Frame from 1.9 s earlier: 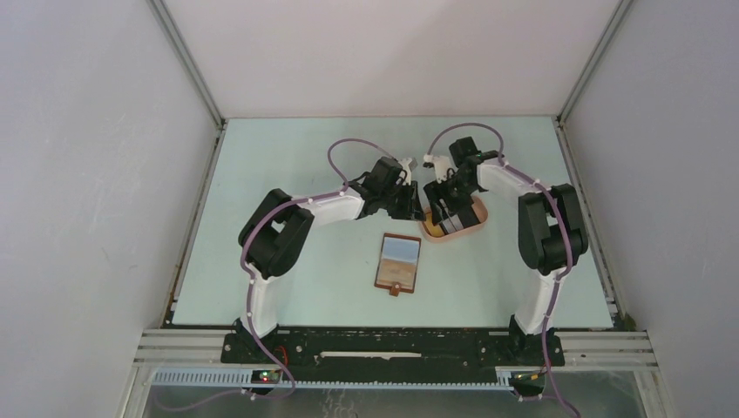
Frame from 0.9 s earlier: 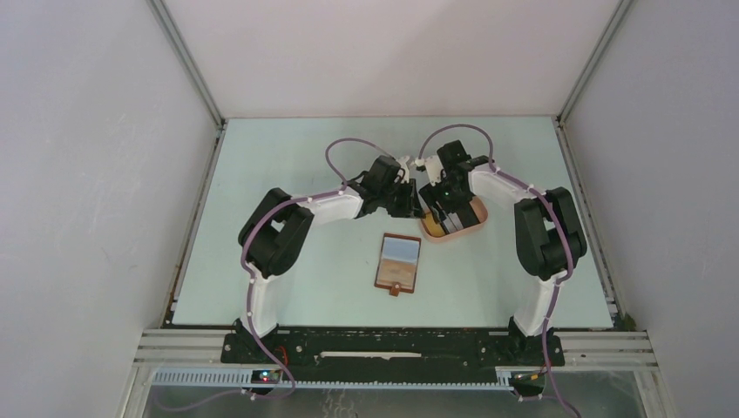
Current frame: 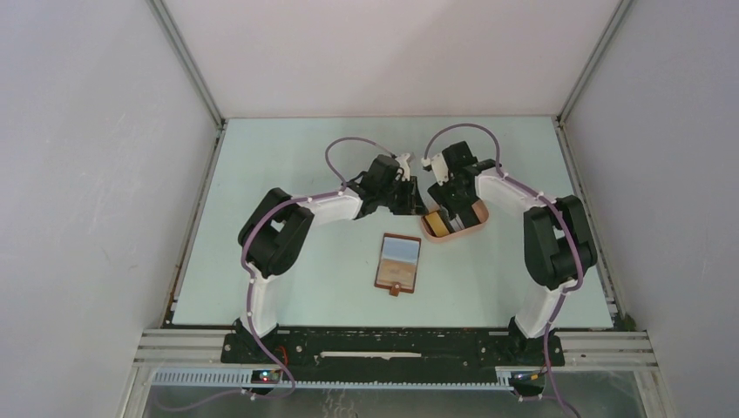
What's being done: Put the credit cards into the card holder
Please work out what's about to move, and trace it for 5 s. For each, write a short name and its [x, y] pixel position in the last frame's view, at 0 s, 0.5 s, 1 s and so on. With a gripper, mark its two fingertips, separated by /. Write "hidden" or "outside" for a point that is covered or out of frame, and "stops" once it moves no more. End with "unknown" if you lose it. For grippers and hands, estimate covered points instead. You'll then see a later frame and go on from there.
silver credit card: [455, 219] [455, 219] [455, 219] [453, 221] [451, 222] [449, 222] [447, 223] stops
robot's right gripper: [450, 217]/[464, 206] [446, 217]/[463, 206] [448, 222]/[468, 213] [444, 223]/[461, 215] [441, 222]/[457, 216] [447, 222]/[470, 214] [441, 223]/[459, 217] [437, 226]/[453, 221] [438, 228]/[452, 221] [441, 224]/[453, 220] [443, 222]/[452, 221]

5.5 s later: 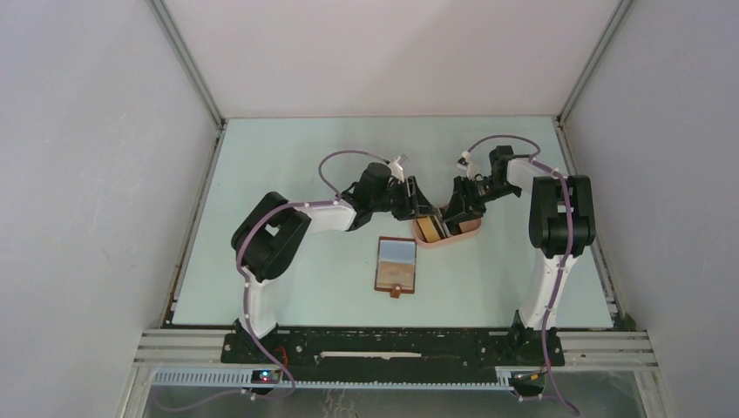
black credit card: [439, 225] [439, 226] [439, 226] [439, 226] [440, 226] [443, 227] [443, 226] [440, 218] [441, 203] stops
robot's left gripper: [428, 215]/[437, 212] [429, 213]/[439, 207] [432, 207]/[440, 200] [434, 212]/[442, 205] [435, 211]/[442, 204] [438, 214]/[442, 210] [440, 214]/[440, 214] [438, 206]/[438, 206] [441, 191]/[441, 191] stops
robot's right gripper: [443, 220]/[451, 222] [442, 219]/[450, 221] [442, 218]/[448, 220] [441, 214]/[448, 216] [436, 219]/[444, 218] [434, 222]/[443, 219] [436, 220]/[447, 215] [449, 213]/[458, 209] [447, 216]/[451, 213] [447, 211]/[447, 211] [443, 214]/[443, 214]

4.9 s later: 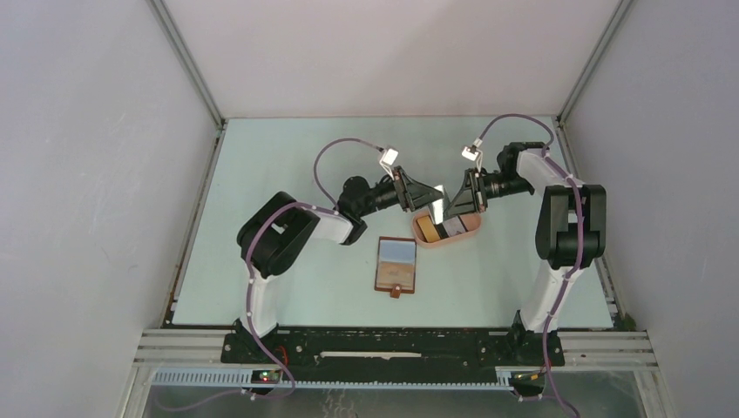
black credit card: [440, 203] [439, 203] [438, 208] [433, 226] [432, 223] [434, 223] [436, 224] [439, 224] [450, 225] [459, 224] [460, 223]
silver credit card: [453, 226] [453, 226] [453, 226] [450, 224] [452, 225] [453, 225] [454, 225] [454, 225] [444, 225] [433, 220] [424, 219]
robot's left gripper: [440, 192]/[443, 194] [443, 198]/[445, 199] [444, 205]/[444, 205] [434, 222]/[434, 222] [432, 221]/[432, 221] [434, 221]/[434, 221] [433, 221]/[435, 221] [434, 222]/[435, 221] [434, 221]/[435, 221] [430, 220]/[430, 220] [424, 207]/[424, 207]
robot's right gripper: [444, 214]/[444, 214] [443, 213]/[443, 213] [444, 215]/[444, 214] [453, 206]/[457, 203] [443, 214]/[444, 213] [444, 223]/[445, 223] [445, 223]/[446, 222] [445, 223]/[447, 223] [445, 224]/[446, 223] [446, 222]/[450, 221] [447, 205]/[451, 199]

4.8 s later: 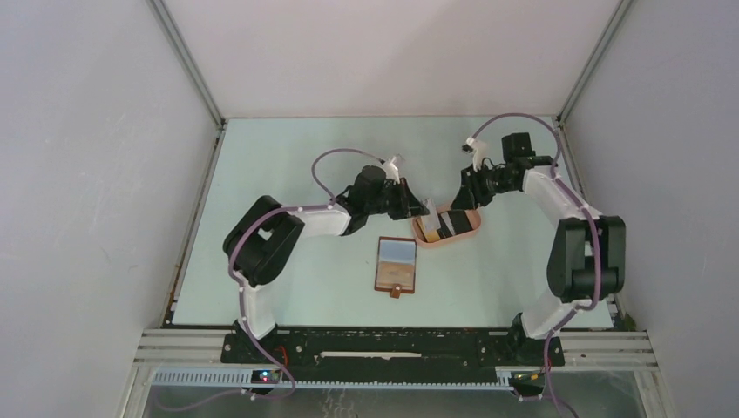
pink oval tray: [447, 225] [447, 225] [447, 225] [447, 225] [447, 225] [449, 223] [453, 219] [459, 210] stops
black credit card: [460, 223] [460, 223] [460, 223] [460, 223] [460, 223] [462, 221] [465, 217] [471, 208] stops
silver credit card: [430, 215] [418, 224] [407, 234] [406, 237] [405, 241] [415, 237] [425, 231] [426, 227] [410, 238] [401, 247] [403, 252]
robot's left gripper: [428, 212]/[428, 212] [410, 222]/[410, 222] [403, 236]/[403, 236] [404, 240]/[404, 240] [391, 240]/[393, 244] [368, 243]/[373, 247] [342, 228]/[364, 240] [358, 257]/[368, 259] [367, 282]/[375, 283] [372, 291]/[379, 293] [378, 294]/[383, 294]
robot's right gripper: [451, 208]/[455, 205] [431, 224]/[434, 208] [411, 238]/[412, 227] [407, 235]/[406, 232] [408, 236]/[408, 236] [408, 244]/[408, 244] [427, 225]/[427, 225] [413, 221]/[413, 221] [399, 234]/[399, 234] [402, 241]/[402, 241] [404, 244]/[404, 244]

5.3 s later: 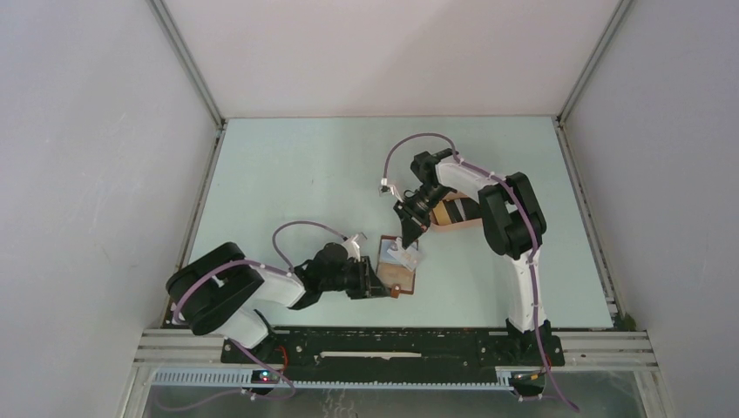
robot's left gripper: [385, 293]/[390, 293] [381, 283]/[385, 281] [382, 280]/[386, 278] stops
robot's right gripper: [404, 247]/[404, 247] [403, 247]/[403, 247] [405, 247]/[405, 247] [408, 250]/[408, 250] [409, 250]/[409, 250] [406, 252]/[406, 252] [403, 257]/[403, 256] [404, 253]/[407, 250] [410, 255]/[412, 253] [412, 254]/[412, 254] [405, 262]/[405, 262]

